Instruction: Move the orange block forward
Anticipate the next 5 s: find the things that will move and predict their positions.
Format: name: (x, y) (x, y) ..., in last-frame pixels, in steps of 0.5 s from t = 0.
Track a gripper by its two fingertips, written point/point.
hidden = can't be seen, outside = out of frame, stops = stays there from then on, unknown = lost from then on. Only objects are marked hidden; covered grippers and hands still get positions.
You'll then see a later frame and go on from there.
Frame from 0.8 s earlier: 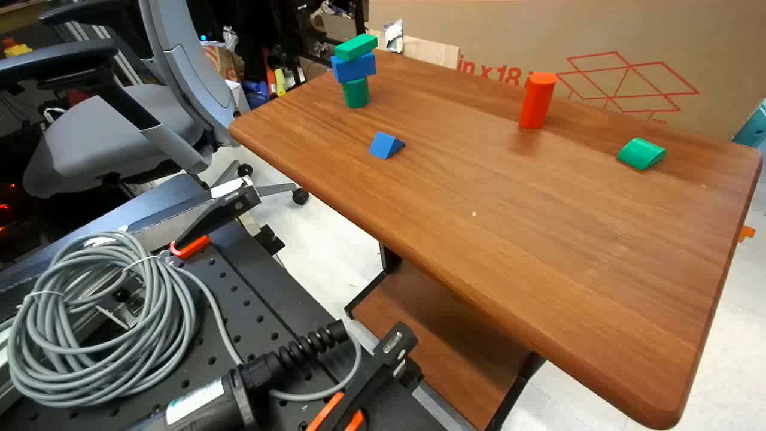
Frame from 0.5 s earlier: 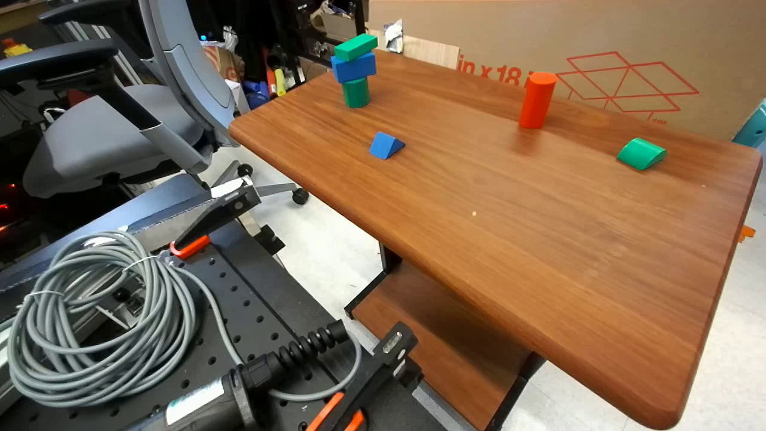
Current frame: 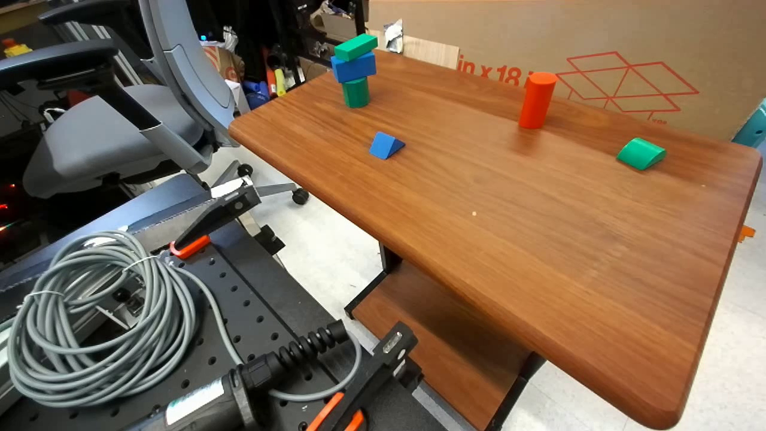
orange cylinder block: (537, 101) (537, 101) (537, 101) (537, 101) (537, 101) (537, 101) (537, 101) (540, 101) (554, 94) (582, 85) (559, 153)
gripper: outside outside outside outside (624, 39)/(527, 32) (592, 83)/(512, 73) (592, 97)/(515, 90) (566, 119)/(512, 114) (557, 116)/(530, 114) (591, 109)/(558, 107) (560, 193)/(527, 187)

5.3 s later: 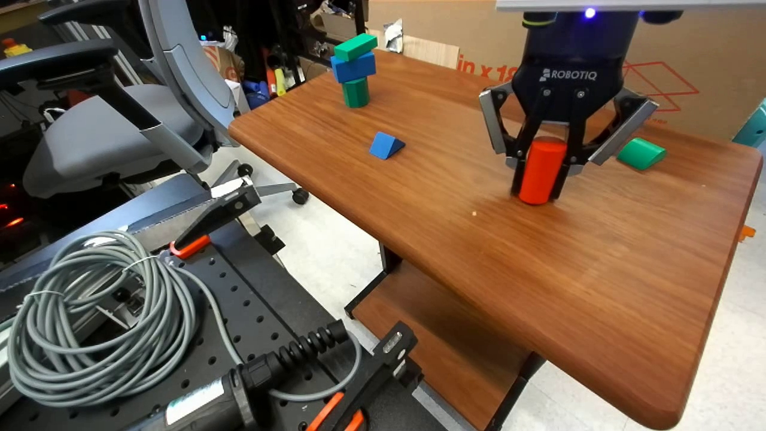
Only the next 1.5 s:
gripper: (551, 196)/(518, 192) (558, 204)/(490, 195) (587, 162)/(495, 158) (616, 47)/(506, 49)

